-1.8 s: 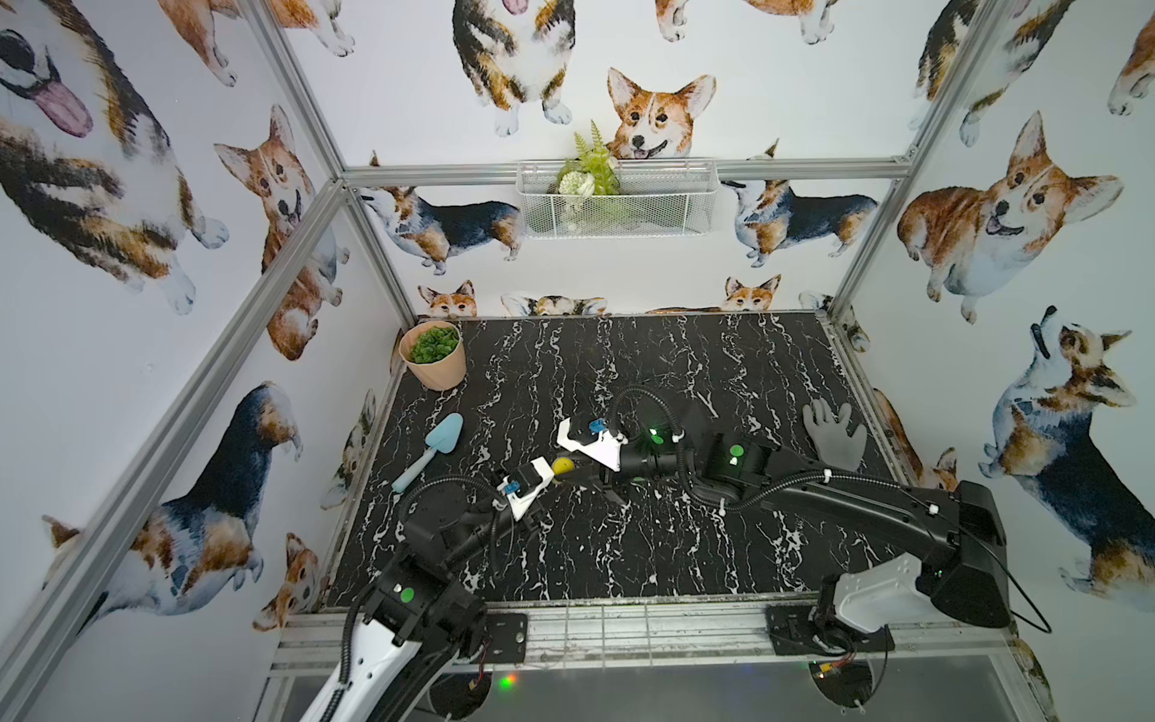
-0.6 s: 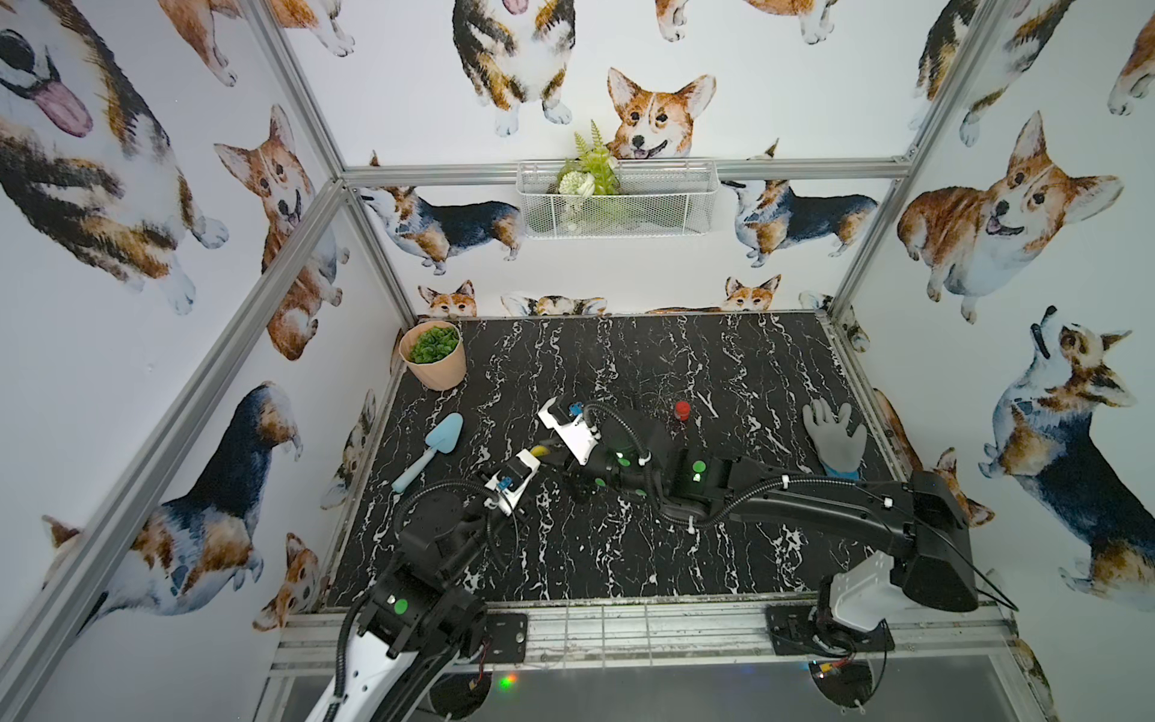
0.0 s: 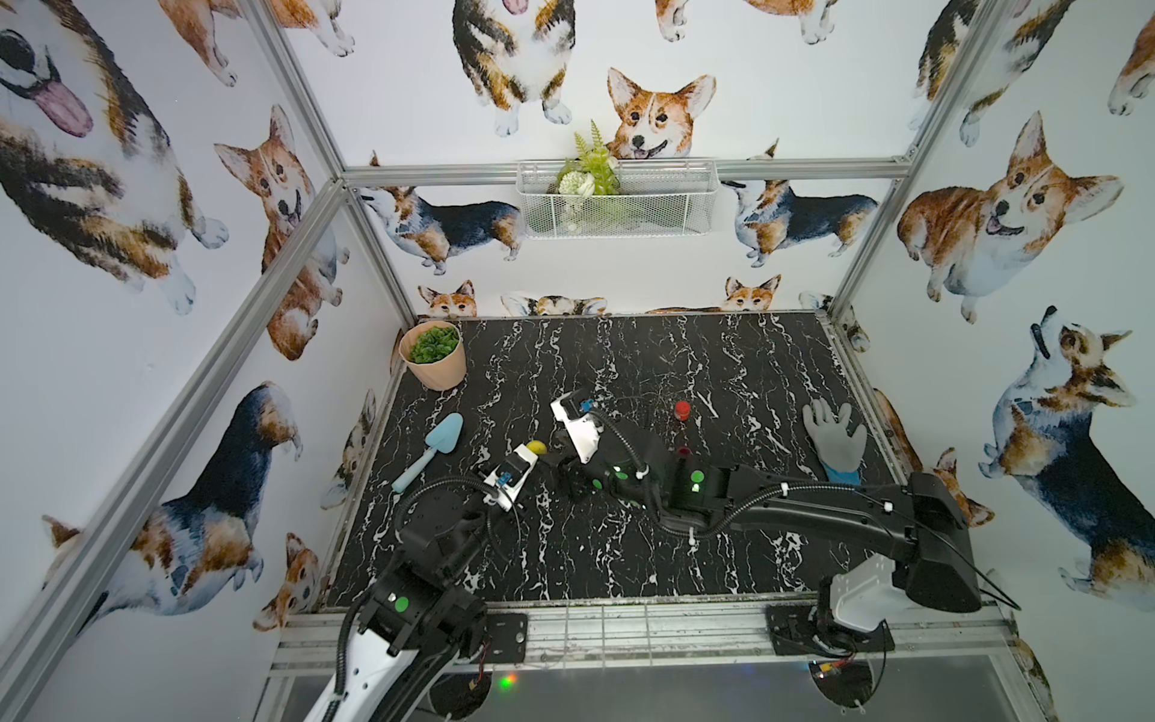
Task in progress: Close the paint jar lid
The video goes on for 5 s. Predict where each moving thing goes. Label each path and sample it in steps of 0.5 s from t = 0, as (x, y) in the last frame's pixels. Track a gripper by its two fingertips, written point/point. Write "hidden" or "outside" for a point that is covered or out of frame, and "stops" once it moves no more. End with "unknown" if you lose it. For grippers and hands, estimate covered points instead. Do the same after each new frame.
yellow paint jar with lid: (536, 451) (556, 462) (562, 467) (566, 471) (565, 470) (563, 467) (561, 466) (559, 465) (579, 440) (618, 416) (657, 412)
left gripper: (525, 453)/(543, 464) (545, 460)/(561, 475) (550, 464)/(565, 479) (554, 467)/(568, 482) (553, 467)/(568, 482) (550, 465)/(566, 480) (549, 464)/(565, 478) (548, 463)/(566, 480) (537, 476)/(561, 506) (540, 485)/(563, 507) (556, 466)/(581, 461)
right gripper: (550, 439)/(536, 469) (576, 449)/(570, 466) (573, 452)/(571, 475) (569, 454)/(571, 481) (565, 455)/(568, 478) (563, 454)/(566, 476) (561, 453)/(565, 475) (559, 453)/(563, 474) (581, 428)/(580, 449) (622, 406)/(615, 425) (658, 404)/(648, 419)

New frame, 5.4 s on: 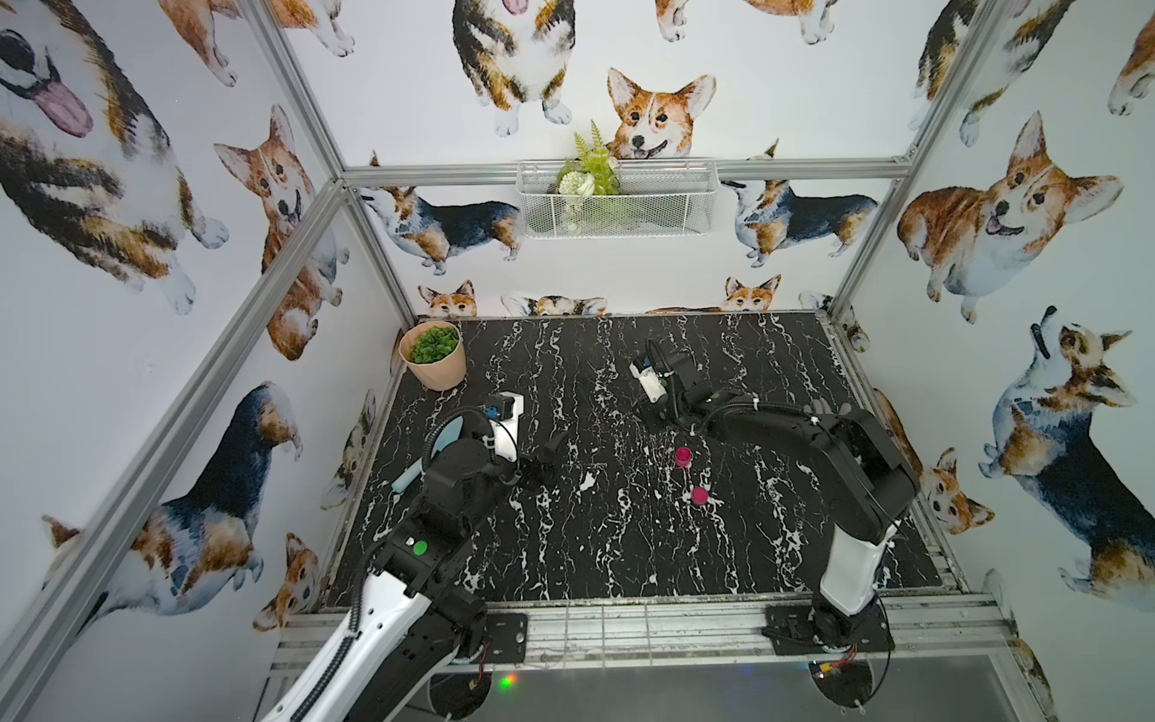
left gripper: (550, 440)/(568, 430) (545, 439)/(563, 425) (557, 452)/(577, 443) (568, 468)/(591, 465) (568, 471)/(592, 467) (569, 471)/(593, 466) (572, 471)/(598, 467) (574, 471)/(599, 467) (574, 471)/(599, 468) (569, 477)/(593, 476) (555, 491)/(573, 503)
right gripper: (646, 404)/(635, 415) (649, 404)/(636, 417) (650, 403)/(636, 417) (650, 401)/(634, 417) (659, 397)/(644, 417) (677, 412)/(664, 433) (688, 448)/(673, 467) (688, 448)/(675, 467) (688, 449)/(675, 465) (684, 447)/(671, 462) (654, 438)/(645, 454)

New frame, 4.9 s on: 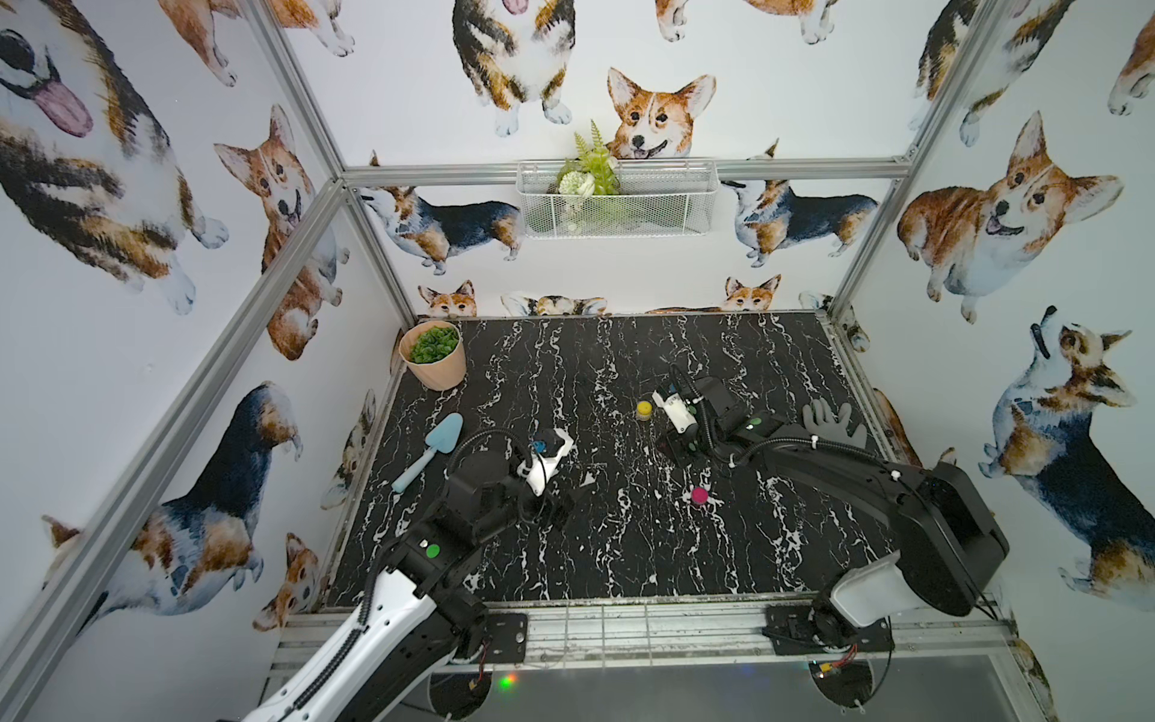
magenta paint jar: hidden (607, 449) (585, 454) (570, 456) (568, 456) (567, 455) (567, 455) (567, 458) (557, 467) (545, 475) (545, 475)
left gripper: (558, 493)/(576, 502) (546, 484)/(567, 503) (546, 468)/(570, 490) (549, 456)/(575, 476) (552, 456)/(575, 473) (554, 455)/(574, 469) (554, 455)/(572, 467) (556, 457)/(572, 469) (546, 468)/(562, 480) (534, 477)/(550, 489) (534, 477)/(550, 489)
right gripper: (668, 439)/(657, 453) (607, 438)/(605, 458) (585, 443)/(583, 462) (572, 444)/(570, 464) (570, 443)/(568, 463) (568, 442)/(567, 462) (568, 442)/(567, 464) (574, 440)/(576, 467) (655, 456)/(651, 482) (698, 478)/(691, 504) (698, 487)/(693, 505)

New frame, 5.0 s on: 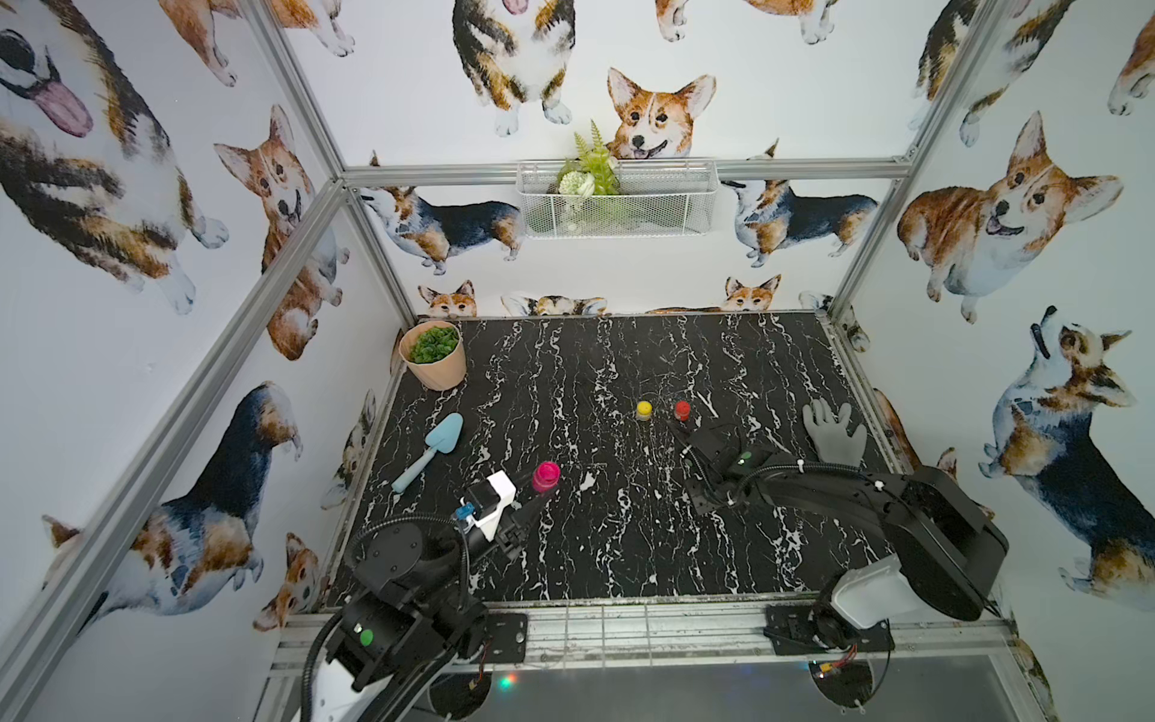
magenta jar lid: hidden hidden hidden hidden (577, 435) (573, 452) (566, 458) (559, 464) (556, 471) (549, 475) (537, 469)
right gripper: (698, 487)/(693, 505) (698, 487)/(693, 505) (658, 467)/(655, 485) (617, 448)/(617, 464) (576, 428)/(579, 444) (569, 445)/(575, 459) (563, 451)/(568, 466) (556, 457)/(561, 473) (552, 464)/(559, 478) (545, 467)/(552, 482) (536, 462)/(541, 478)

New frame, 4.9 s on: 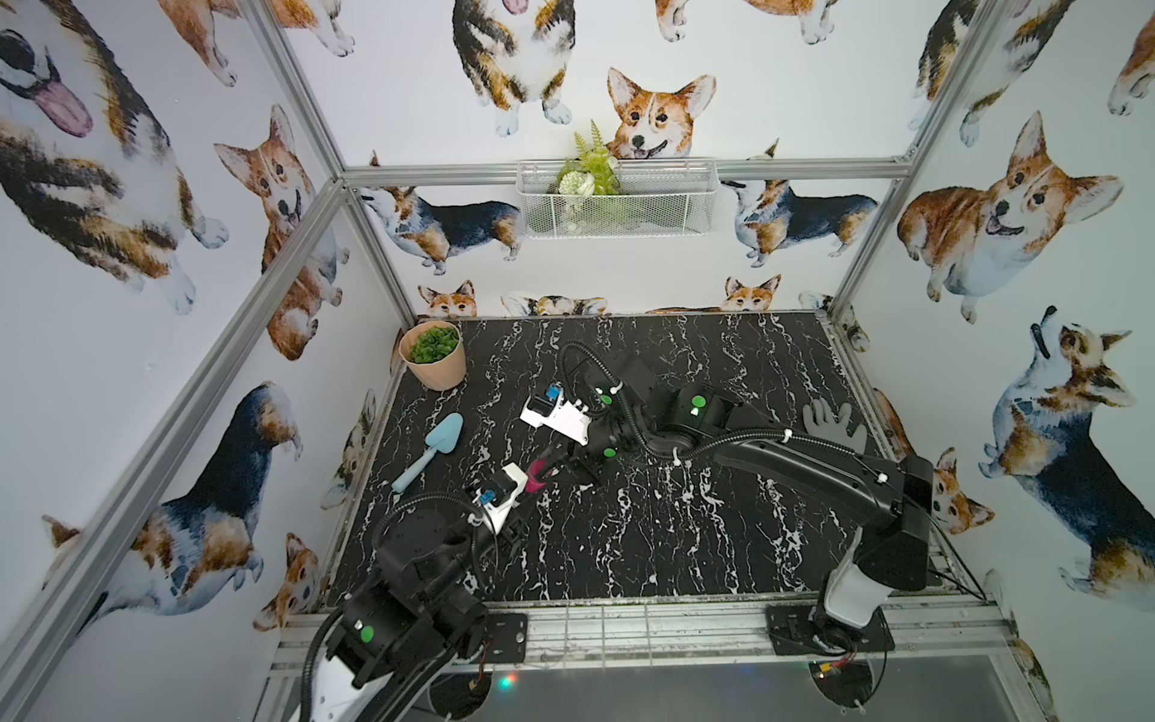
magenta paint jar: (534, 478) (531, 477) (523, 477) (518, 475) (509, 469) (498, 466) (496, 467) (500, 471) (516, 467) (528, 460) (561, 475)
magenta jar lid: (538, 469) (534, 467) (527, 467) (522, 466) (512, 460) (500, 455) (498, 458) (502, 464) (518, 462) (530, 455) (565, 471)
left gripper: (525, 477)/(541, 491) (520, 475)/(536, 489) (512, 475)/(531, 487) (507, 475)/(525, 487) (498, 471)/(516, 482) (487, 467)/(507, 477) (485, 469)/(505, 478) (489, 471)/(509, 480) (505, 467)/(523, 478) (517, 461)/(534, 473) (549, 475)/(563, 488)
right gripper: (536, 462)/(541, 478) (532, 460)/(538, 477) (527, 458)/(529, 477) (522, 457)/(522, 475) (514, 451)/(512, 471) (503, 446)/(498, 464) (502, 449)/(498, 467) (505, 455)/(502, 473) (527, 451)/(518, 482) (566, 468)/(562, 502) (575, 451)/(578, 484)

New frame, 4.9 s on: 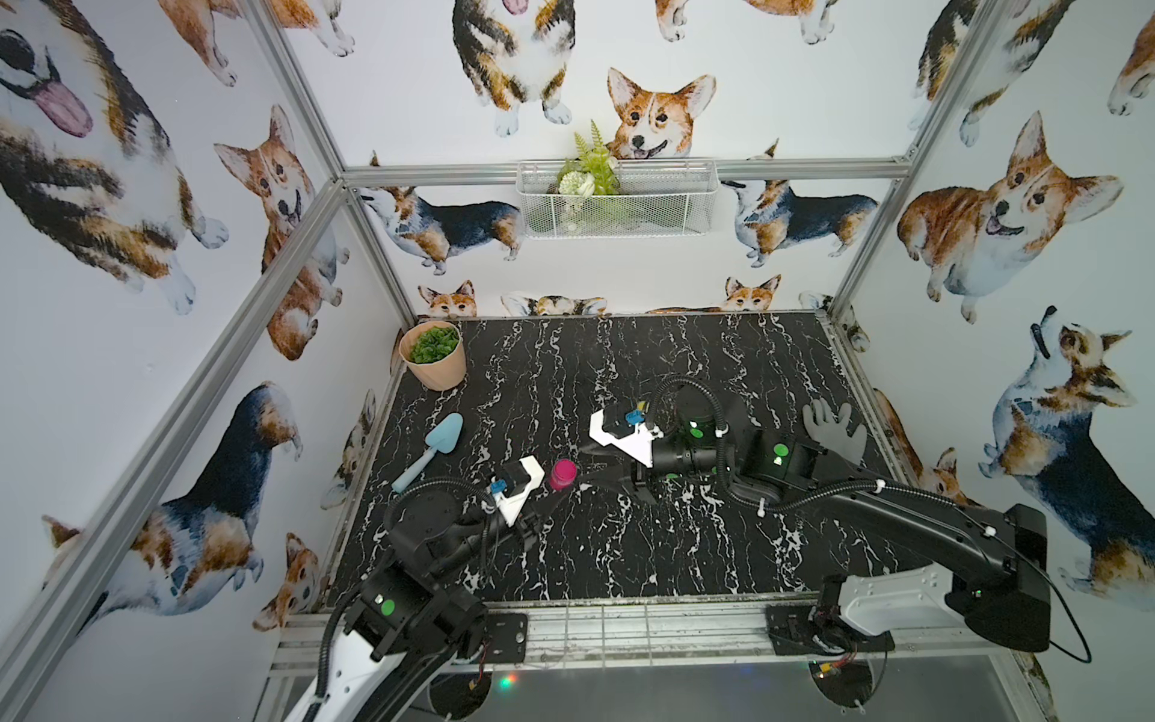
magenta paint jar: (561, 475) (561, 476) (561, 477) (559, 477) (558, 475) (543, 468) (533, 451) (530, 442) (545, 448) (558, 459) (565, 469)
magenta jar lid: (565, 471) (565, 471) (565, 471) (563, 471) (561, 469) (546, 463) (535, 444) (532, 436) (546, 444) (561, 455) (568, 464)
left gripper: (549, 475)/(563, 487) (549, 475)/(563, 488) (549, 475)/(563, 489) (547, 475)/(561, 489) (545, 473)/(561, 487) (532, 468)/(548, 481) (522, 451)/(541, 461) (519, 443)/(539, 452) (534, 449)/(552, 460) (547, 458)/(563, 471) (555, 466)/(569, 480)
right gripper: (577, 449)/(579, 484) (569, 454)/(574, 484) (561, 458)/(568, 484) (559, 460)/(567, 482) (558, 458)/(565, 480) (545, 452)/(548, 473) (538, 436)/(533, 454) (541, 431)/(530, 451) (573, 450)/(563, 466) (587, 461)/(583, 477) (580, 459)/(582, 483)

